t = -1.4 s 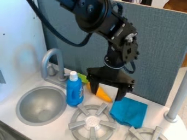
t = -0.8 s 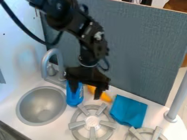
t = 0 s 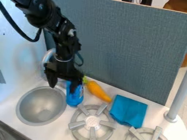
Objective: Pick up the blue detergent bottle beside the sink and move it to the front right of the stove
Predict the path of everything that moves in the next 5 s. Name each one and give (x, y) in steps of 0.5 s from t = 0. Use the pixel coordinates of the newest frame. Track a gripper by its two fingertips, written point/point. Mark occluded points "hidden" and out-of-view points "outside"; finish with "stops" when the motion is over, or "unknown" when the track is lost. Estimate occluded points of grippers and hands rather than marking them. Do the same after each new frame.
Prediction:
blue detergent bottle: (75, 91) (75, 91) (75, 91) (75, 91) (78, 92) (87, 96) (96, 101) (103, 109) (107, 131) (110, 134) (113, 136)
black robot gripper: (53, 88)/(72, 93) (55, 84)/(73, 89) (59, 81)/(75, 86) (64, 78)/(79, 83) (71, 78)/(84, 82) (79, 82)/(92, 87) (87, 87)/(99, 91) (94, 94)/(106, 99) (96, 115)/(108, 122) (101, 120)/(113, 126) (106, 125)/(117, 131)

